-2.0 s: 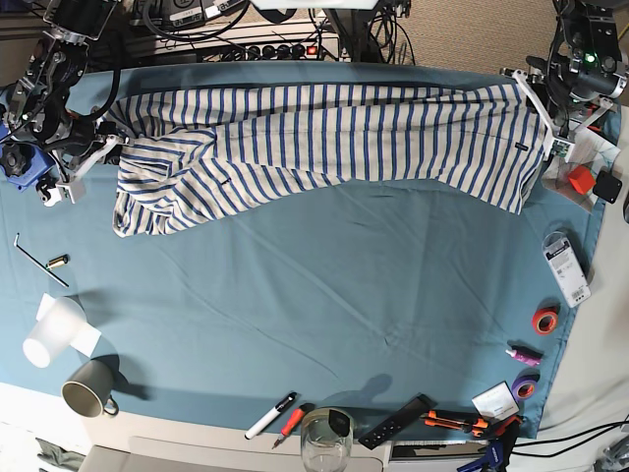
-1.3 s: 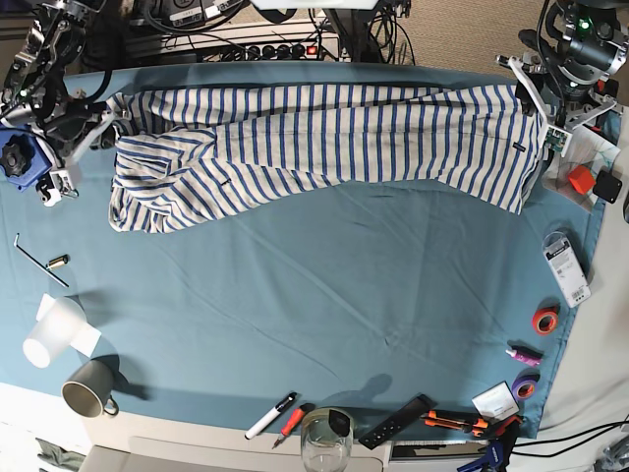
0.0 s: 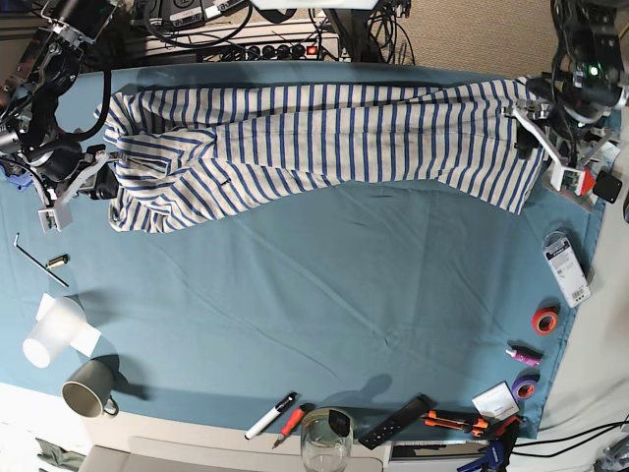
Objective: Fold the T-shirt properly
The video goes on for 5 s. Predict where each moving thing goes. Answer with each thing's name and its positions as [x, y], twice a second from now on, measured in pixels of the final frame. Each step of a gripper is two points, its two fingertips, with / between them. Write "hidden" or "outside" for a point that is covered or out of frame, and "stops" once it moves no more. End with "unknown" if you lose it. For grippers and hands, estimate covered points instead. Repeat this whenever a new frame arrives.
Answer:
blue and white striped T-shirt: [314, 146] [314, 146] [314, 147] [306, 151] [273, 153] [245, 155] [239, 155] [237, 155] stops
robot's left gripper: [552, 166]/[519, 159] [541, 140]/[512, 138] [527, 142]/[522, 142] [533, 177]/[527, 176] [434, 169]/[428, 164] [349, 181]/[342, 175] [299, 182]/[294, 177] [272, 170]/[257, 152] [265, 174]/[255, 165] [337, 142]/[336, 141] [334, 138]/[333, 138]
robot's right gripper: [118, 182]/[111, 183] [116, 181]/[109, 181] [116, 182]/[109, 183] [116, 184]/[109, 185] [119, 186]/[112, 187] [129, 183]/[122, 184] [127, 182]/[120, 182] [126, 182]/[119, 182] [126, 182]/[119, 183] [131, 188]/[124, 188] [102, 186]/[95, 186]

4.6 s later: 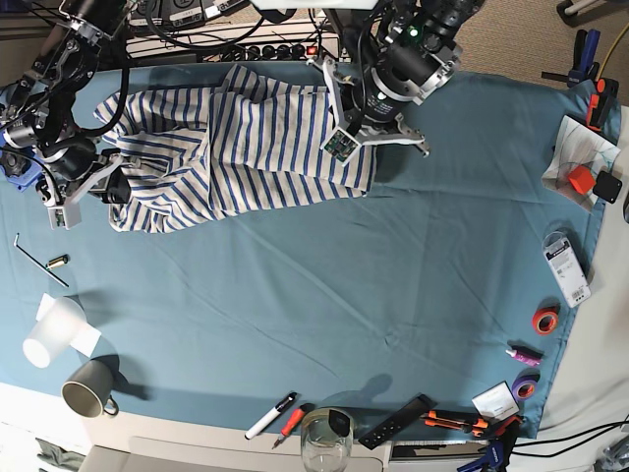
blue and white striped T-shirt: [238, 150] [238, 150] [238, 150] [238, 151] [235, 158] [220, 173] [202, 188] [201, 194] [211, 195] [218, 189] [231, 182]
robot's left gripper: [334, 143]/[333, 143] [334, 138]/[333, 138] [334, 138]/[333, 138] [333, 139]/[332, 139] [333, 139]/[332, 139] [333, 139]/[332, 139] [333, 139]/[332, 139] [360, 147]/[359, 147] [362, 147]/[362, 147] [402, 154]/[402, 154] [461, 159]/[461, 159]
robot's right gripper: [131, 187]/[124, 188] [93, 179]/[86, 178] [116, 170]/[94, 168] [158, 159]/[138, 156] [158, 162]/[152, 161] [123, 216]/[118, 215] [87, 258]/[81, 257] [163, 257]/[159, 258] [168, 249]/[164, 253] [179, 215]/[176, 219] [249, 160]/[247, 165]

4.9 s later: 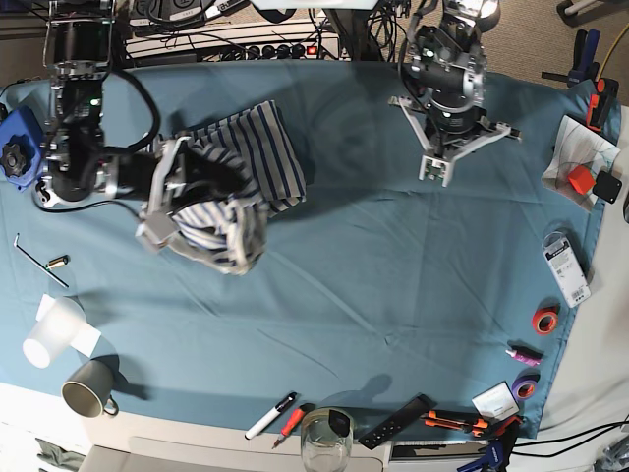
blue and white striped T-shirt: [230, 184] [234, 176] [238, 168] [243, 160] [245, 163] [240, 165] [235, 162] [232, 154] stops
robot's left gripper: [454, 158]/[453, 158] [463, 163]/[462, 162] [469, 166]/[462, 164] [501, 170]/[493, 169] [500, 170]/[493, 169] [500, 171]/[493, 170] [500, 171]/[493, 170] [446, 178]/[445, 177] [307, 193]/[306, 192] [236, 156]/[235, 154] [289, 184]/[287, 184]
robot's right gripper: [240, 171]/[238, 176] [256, 142]/[254, 147] [239, 141]/[236, 146] [273, 113]/[271, 118] [277, 113]/[274, 125] [259, 124]/[255, 134] [268, 125]/[262, 147] [134, 250]/[115, 261] [94, 233]/[87, 234] [94, 223]/[91, 224] [96, 222]/[93, 222]

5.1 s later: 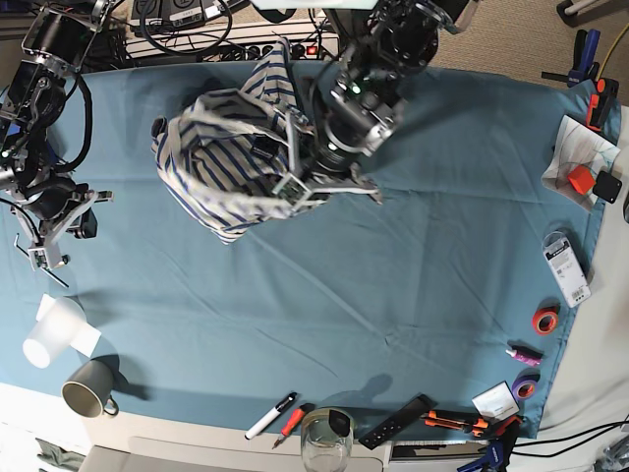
robot's left gripper: [305, 191]/[303, 190] [343, 182]/[341, 181] [326, 189]/[324, 188] [281, 157]/[280, 156] [286, 150]/[285, 149] [307, 182]/[306, 181] [399, 209]/[398, 208] [477, 170]/[476, 170] [477, 102]/[476, 101] [474, 25]/[473, 24] [473, 10]/[473, 9]
robot's right gripper: [96, 221]/[93, 222] [136, 219]/[136, 219] [188, 187]/[187, 187] [203, 159]/[202, 159] [213, 168]/[213, 168] [176, 200]/[175, 200] [130, 202]/[129, 203] [143, 154]/[142, 154] [164, 84]/[164, 84] outside outside

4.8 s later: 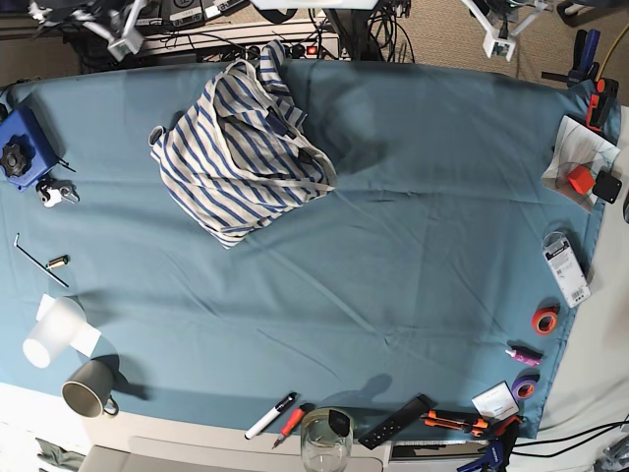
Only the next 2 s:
robot's left gripper: [474, 14]/[473, 13] [475, 22]/[474, 22] [462, 7]/[461, 7] [451, 23]/[450, 23] [460, 26]/[459, 26]
robot's right gripper: outside outside [258, 2]/[258, 3] [255, 8]/[254, 8] [255, 8]/[255, 8]

